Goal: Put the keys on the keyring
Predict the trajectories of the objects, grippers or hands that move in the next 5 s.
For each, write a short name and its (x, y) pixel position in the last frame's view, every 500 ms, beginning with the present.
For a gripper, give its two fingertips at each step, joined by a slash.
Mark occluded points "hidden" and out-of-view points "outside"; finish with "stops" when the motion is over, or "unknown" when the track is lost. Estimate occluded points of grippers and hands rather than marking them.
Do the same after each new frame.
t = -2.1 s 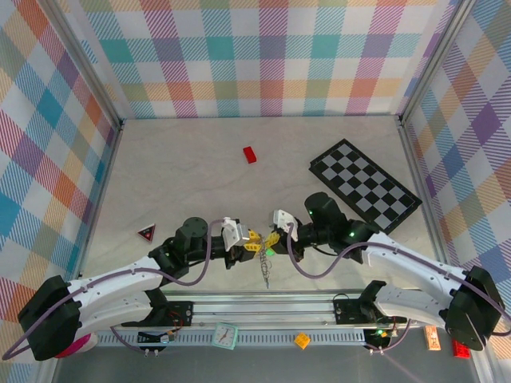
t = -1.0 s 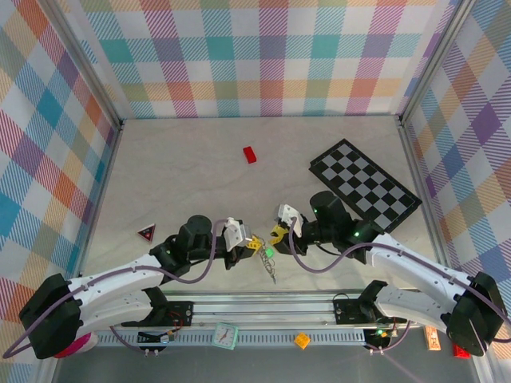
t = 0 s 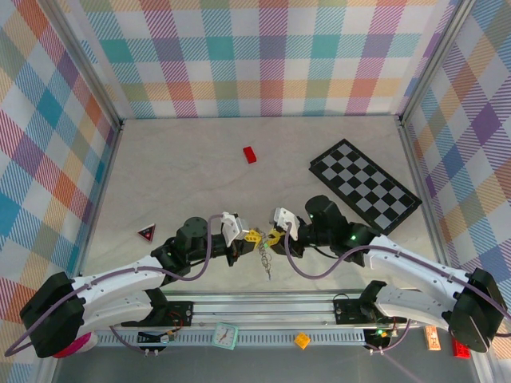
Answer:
robot's right gripper: (267, 244)/(269, 237) (267, 243)/(267, 241) (265, 244)/(265, 244) (272, 242)/(273, 234) (268, 244)/(270, 237) (266, 244)/(266, 242) (267, 239)/(267, 239) (262, 241)/(262, 241) (262, 243)/(262, 243) stops

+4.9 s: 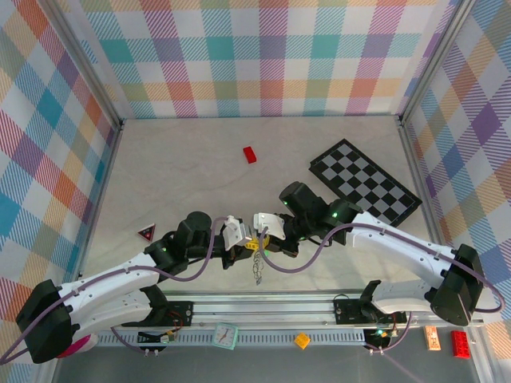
robot's right gripper: (263, 246)/(263, 246) (266, 246)/(267, 237) (271, 244)/(272, 235) (268, 246)/(268, 239) (268, 245)/(269, 238) (268, 245)/(268, 242) (265, 245)/(265, 245) (270, 243)/(271, 236) (268, 244)/(269, 237) (266, 246)/(267, 241) (269, 244)/(270, 238)

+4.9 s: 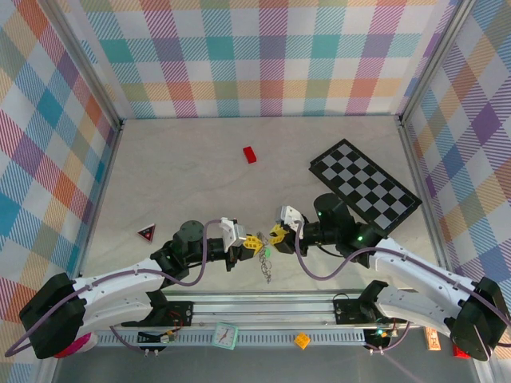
large metal keyring plate with small rings: (264, 257) (264, 258) (263, 259) (262, 256) (262, 255) (263, 254) (264, 248) (265, 242) (265, 240) (263, 241) (261, 243)
key with green tag: (267, 251) (267, 253) (268, 255) (268, 252) (268, 250) (269, 246) (269, 241) (270, 237) stops
robot's left gripper: (262, 245)/(262, 245) (263, 245)/(263, 245) (263, 244)/(263, 244) (261, 236)/(263, 241) (262, 241)/(262, 241) (263, 233)/(263, 233) (263, 230)/(263, 230) (264, 225)/(264, 225) (264, 228)/(264, 228) (263, 227)/(263, 227) (260, 223)/(260, 223)
robot's right gripper: (269, 242)/(270, 235) (267, 247)/(267, 243) (265, 245)/(265, 245) (265, 244)/(265, 244) (269, 245)/(270, 237) (268, 245)/(269, 238) (264, 239)/(265, 238) (264, 241)/(266, 234) (265, 241)/(270, 228) (262, 239)/(264, 234) (263, 246)/(265, 236)

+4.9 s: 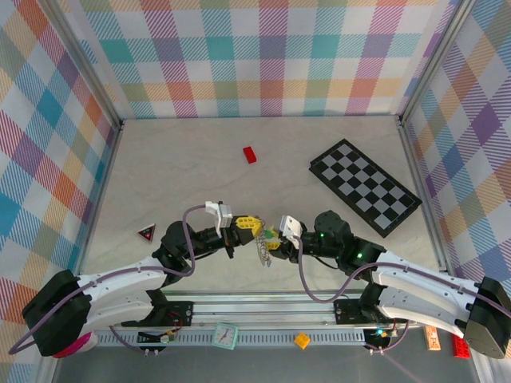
large metal keyring plate with small rings: (262, 243) (259, 243) (263, 247) (262, 251) (264, 249) (265, 248) (269, 241) (267, 233) (259, 227) (252, 221) (254, 222)
robot's left gripper: (261, 223)/(261, 223) (262, 227)/(262, 227) (263, 229)/(263, 229) (261, 231)/(261, 231) (261, 232)/(261, 232) (260, 232)/(260, 232) (253, 219)/(258, 228) (186, 193)/(203, 194) (163, 197)/(183, 194) (163, 201)/(189, 197) (153, 199)/(184, 194)
robot's right gripper: (264, 244)/(266, 235) (262, 243)/(264, 237) (265, 241)/(265, 241) (270, 233)/(270, 233) (268, 233)/(268, 233) (269, 230)/(269, 230) (275, 226)/(275, 226) (241, 233)/(241, 233) (243, 220)/(243, 220) (280, 219)/(281, 217) (305, 215)/(313, 204)

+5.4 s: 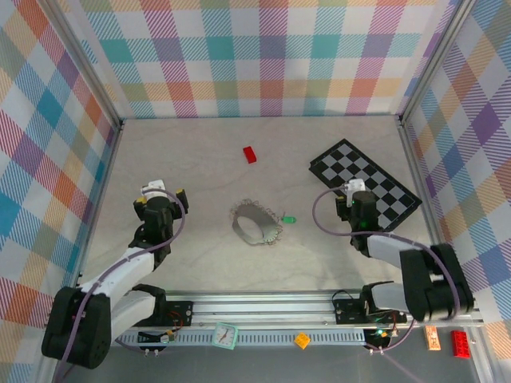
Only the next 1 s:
robot's left gripper: (146, 198)/(175, 191) (157, 196)/(184, 192) (159, 190)/(186, 186)
robot's right gripper: (342, 198)/(358, 196) (342, 183)/(358, 183) (340, 183)/(357, 183)

